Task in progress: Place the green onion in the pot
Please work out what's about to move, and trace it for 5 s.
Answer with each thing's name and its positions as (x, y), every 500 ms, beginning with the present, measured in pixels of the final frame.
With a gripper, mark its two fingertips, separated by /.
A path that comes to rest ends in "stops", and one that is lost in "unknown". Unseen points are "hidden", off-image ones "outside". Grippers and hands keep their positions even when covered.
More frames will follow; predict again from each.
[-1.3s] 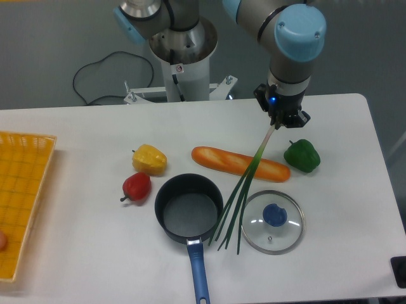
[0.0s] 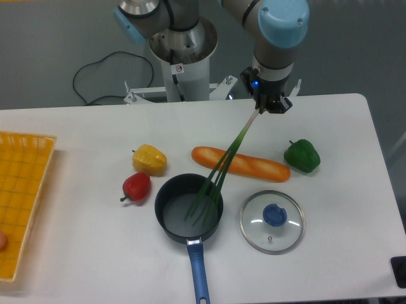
green onion: (223, 168) (217, 165) (211, 163) (209, 169) (207, 177) (206, 181) (204, 184) stops
gripper: (261, 110)/(260, 109) (254, 103)/(253, 102) (251, 108)/(250, 108) (249, 112)/(248, 111) (245, 121)/(244, 120) (243, 128)/(242, 127) (240, 131)/(238, 130) (238, 133)/(237, 132) (238, 139)/(235, 136) (241, 142)/(232, 132) (246, 147)/(228, 128)

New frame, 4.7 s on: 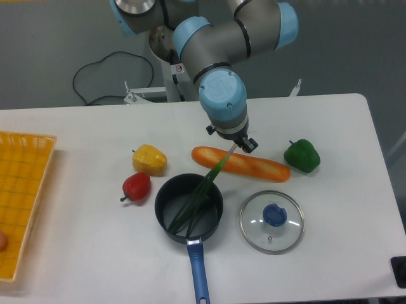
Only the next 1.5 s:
gripper: (243, 144)/(230, 131) (249, 148)/(225, 124) (263, 146)/(236, 122) (281, 142)/(249, 121)

